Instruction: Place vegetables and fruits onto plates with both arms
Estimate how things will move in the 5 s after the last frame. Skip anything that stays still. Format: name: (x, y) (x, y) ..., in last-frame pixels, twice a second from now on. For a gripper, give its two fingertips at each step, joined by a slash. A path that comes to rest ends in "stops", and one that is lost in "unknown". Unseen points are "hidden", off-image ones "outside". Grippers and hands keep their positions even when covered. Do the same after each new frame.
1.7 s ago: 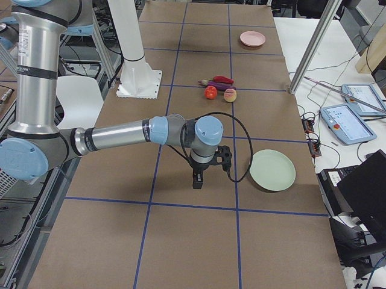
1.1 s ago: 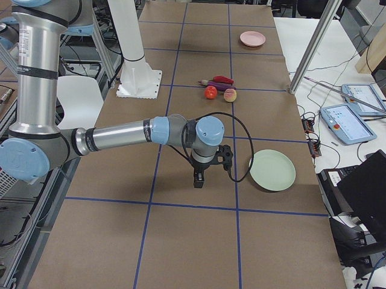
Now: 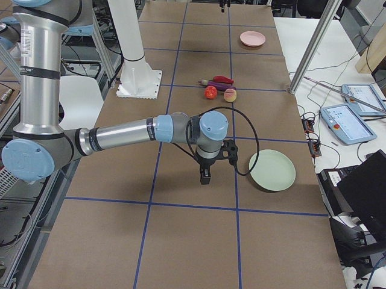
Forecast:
red chili pepper: (223, 80) (223, 80) (223, 80) (223, 80) (223, 80) (227, 76) (231, 71) (236, 66) (244, 51) (252, 37) (255, 30)
robot's left gripper: (228, 13)/(223, 17) (228, 38)/(224, 43) (227, 58)/(225, 65) (228, 71)/(227, 78) (229, 75)/(227, 81) (227, 78)/(225, 83) (228, 78)/(227, 80) (238, 67)/(238, 69) (248, 53)/(248, 55) (255, 37)/(255, 39) (259, 26)/(259, 28)
robot's right gripper: (202, 160)/(204, 180) (205, 159)/(207, 179) (206, 158)/(209, 178) (210, 157)/(213, 176) (211, 157)/(214, 176) (211, 157)/(214, 176) (212, 156)/(215, 175) (223, 143)/(227, 162) (234, 114)/(237, 130) (237, 96)/(238, 109) (238, 90)/(238, 102)

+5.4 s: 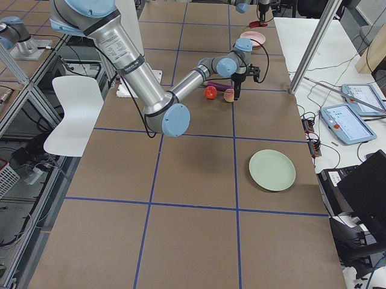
red chili pepper: (258, 24) (256, 28) (255, 32) (253, 36) stops
yellow-pink peach: (230, 95) (230, 95) (230, 95) (230, 95) (230, 95) (230, 95) (230, 95) (231, 93) (233, 91) (241, 87) (249, 100)
robot's left gripper: (260, 25)/(260, 27) (257, 31)/(257, 33) (256, 29)/(255, 36) (257, 26)/(255, 36) (258, 26)/(256, 36) (258, 28)/(257, 37) (258, 28)/(257, 37) (259, 28)/(257, 37) (260, 30)/(259, 39) (252, 45)/(252, 52) (234, 63)/(235, 69)
robot's right gripper: (234, 89)/(234, 100) (229, 88)/(229, 98) (230, 85)/(230, 95) (234, 85)/(233, 95) (235, 86)/(235, 96) (233, 88)/(233, 98) (231, 90)/(231, 100) (231, 91)/(230, 99) (233, 87)/(232, 95) (243, 81)/(241, 90) (252, 90)/(252, 101)

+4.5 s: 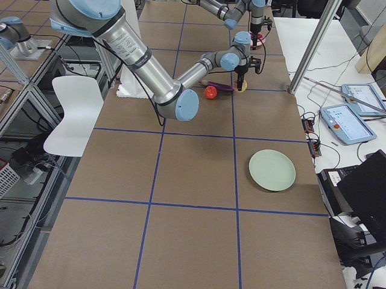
purple eggplant: (218, 86) (218, 86) (218, 86) (218, 86) (218, 86) (219, 85) (220, 85) (229, 72) (240, 55) (245, 41) (250, 28)
yellow-pink peach: (241, 85) (248, 99) (255, 112) (262, 124) (266, 135) (267, 140) (267, 146) (265, 151) (262, 155) (261, 158) (260, 161)
robot's left gripper: (253, 44)/(253, 51) (236, 62)/(237, 68) (222, 76)/(224, 83) (221, 81)/(222, 89) (224, 82)/(225, 90) (223, 84)/(224, 90) (223, 86)/(224, 90) (235, 74)/(235, 77) (244, 54)/(245, 57) (247, 38)/(247, 41) (254, 27)/(253, 30)
robot's right gripper: (242, 81)/(240, 90) (251, 88)/(251, 99) (259, 107)/(261, 119) (262, 119)/(266, 132) (266, 128)/(271, 141) (267, 134)/(273, 148) (267, 139)/(272, 153) (265, 145)/(270, 159) (260, 150)/(266, 162) (261, 150)/(268, 163) (265, 138)/(272, 152)

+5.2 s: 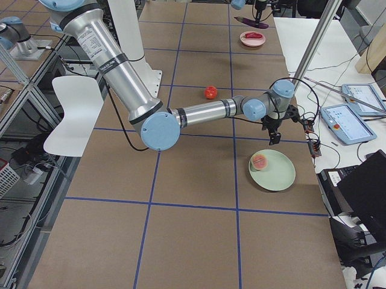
purple eggplant: (252, 23) (252, 28) (253, 33) (254, 39) stops
red pomegranate: (210, 93) (210, 93) (210, 93) (210, 93) (210, 93) (210, 93) (210, 93) (210, 93) (214, 90) (226, 92) (245, 103)
robot's left gripper: (257, 25)/(256, 28) (260, 28)/(260, 31) (259, 34)/(259, 38) (260, 33)/(259, 40) (263, 29)/(262, 38) (263, 27)/(262, 35) (262, 23)/(262, 32) (262, 23)/(261, 31) (262, 22)/(261, 31) (262, 22)/(261, 31) (252, 19)/(250, 26)
robot's right gripper: (263, 130)/(270, 144) (251, 105)/(253, 119) (236, 91)/(236, 105) (222, 86)/(222, 98) (217, 79)/(216, 90) (218, 80)/(217, 90) (215, 84)/(214, 93) (213, 87)/(212, 96) (214, 89)/(213, 96) (227, 79)/(226, 88) (248, 93)/(249, 102)

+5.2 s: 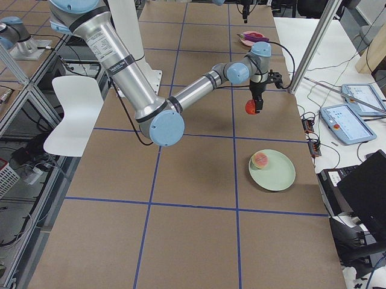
red pomegranate: (252, 107) (263, 131) (275, 154) (282, 170) (282, 174) (282, 174) (282, 171) stops
robot's left gripper: (247, 16)/(245, 24) (240, 14)/(238, 21) (237, 14)/(235, 22) (237, 15)/(235, 22) (237, 15)/(235, 22) (236, 14)/(234, 21) (233, 10)/(230, 18) (227, 3)/(224, 10) outside/(219, 2) stops
robot's right gripper: (255, 103)/(257, 113) (272, 131)/(277, 142) (280, 154)/(286, 165) (283, 164)/(289, 175) (285, 156)/(292, 169) (279, 137)/(284, 152) (254, 144)/(257, 162) (230, 152)/(230, 172) (220, 159)/(218, 179) (213, 162)/(210, 183) (209, 167)/(205, 189)

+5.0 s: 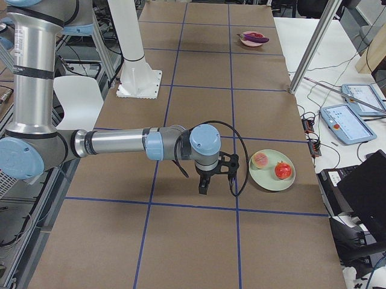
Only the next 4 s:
robot's right gripper: (209, 167)/(205, 189) (209, 170)/(205, 191) (210, 168)/(207, 189) (210, 166)/(207, 186) (210, 165)/(206, 186) (209, 167)/(206, 187) (208, 172)/(204, 193) (207, 176)/(202, 197) (207, 176)/(202, 197)

